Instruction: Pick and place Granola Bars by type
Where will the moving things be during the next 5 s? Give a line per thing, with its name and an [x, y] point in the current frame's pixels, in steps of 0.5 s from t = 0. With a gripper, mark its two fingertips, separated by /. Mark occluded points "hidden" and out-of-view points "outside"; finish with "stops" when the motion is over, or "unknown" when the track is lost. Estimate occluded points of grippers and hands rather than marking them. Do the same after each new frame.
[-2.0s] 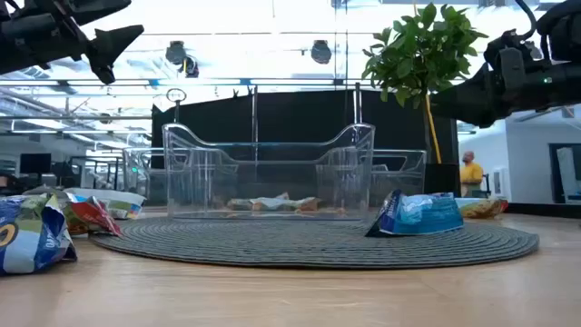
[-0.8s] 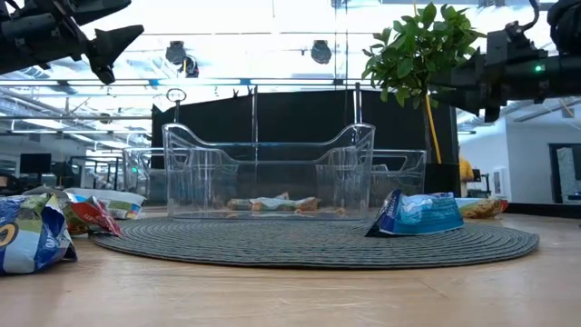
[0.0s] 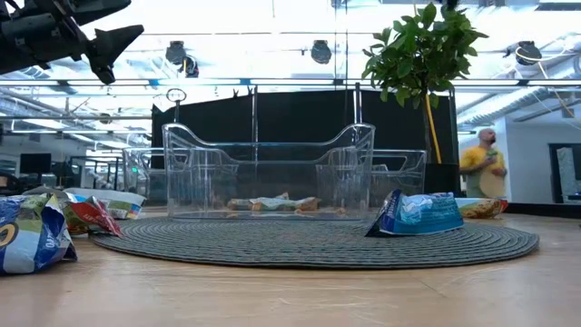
robot's right gripper: outside outside outside [424, 8]/[382, 31] [466, 34]/[405, 54] [464, 89]/[401, 96] [478, 138]/[414, 139] [477, 169]/[414, 165] [482, 210]/[420, 201] [471, 210]/[429, 204] [459, 209]/[439, 206]

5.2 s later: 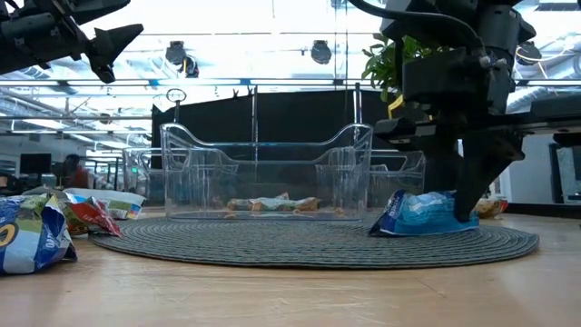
blue granola bar: [425, 213] [418, 139] hidden hidden hidden hidden [307, 42] [297, 65] [296, 95] [298, 116] [295, 138]
robot's right gripper: [458, 207]/[448, 206] [449, 140]/[449, 140] outside outside outside [305, 10]/[305, 10] [311, 37]/[311, 37] [297, 60]/[297, 60] [303, 89]/[303, 89] [300, 112]/[300, 112] [300, 131]/[300, 131]

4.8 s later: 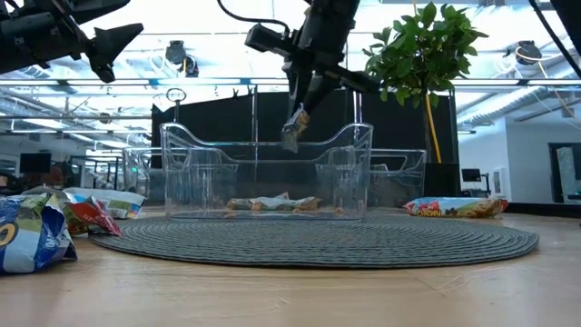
blue granola bar: [295, 130] [294, 149] [293, 163] [292, 172] [292, 173] [293, 183] [293, 193] [293, 201] stops
robot's right gripper: [298, 123]/[298, 123] [301, 141]/[301, 141] [302, 156]/[302, 156] [300, 168]/[300, 168] [299, 168]/[300, 168] [294, 168]/[305, 170] [288, 154]/[298, 157] [276, 118]/[283, 121] [276, 62]/[282, 68] [278, 10]/[283, 20] outside

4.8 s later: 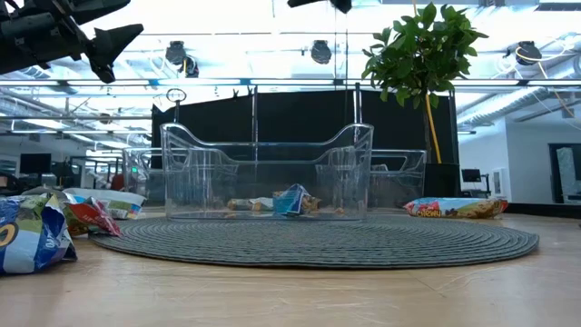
robot's right gripper: outside outside outside outside/[416, 4] outside/[506, 29] outside outside outside outside outside outside

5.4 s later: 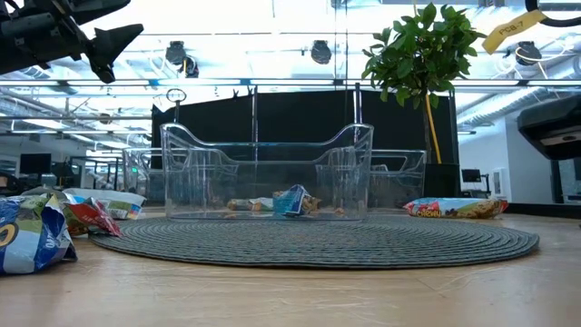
red Chewy granola bar: hidden hidden hidden [469, 13] [389, 11] [367, 53] [365, 89] [363, 125] [368, 149] [375, 171] [377, 177]
robot's right gripper: outside outside outside outside [377, 1]/[377, 1] [368, 53]/[368, 53] [354, 89]/[354, 89] [366, 121]/[366, 121] [367, 143]/[367, 143] [379, 167]/[379, 167] [379, 172]/[379, 172]

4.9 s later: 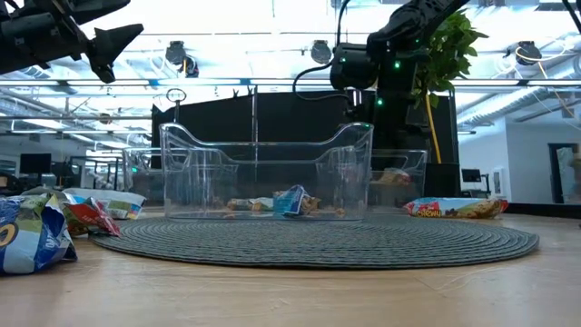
red Chewy granola bar: [377, 177] [372, 193] [369, 203] stops
robot's right gripper: [380, 172]/[380, 172] [376, 174]/[380, 173] [371, 163]/[377, 162] [353, 98]/[358, 99] [388, 65]/[391, 68] [460, 66]/[459, 68] [489, 69]/[486, 72] [487, 68]/[481, 73] [491, 112]/[483, 113] [480, 144]/[473, 141] [465, 156]/[462, 152]

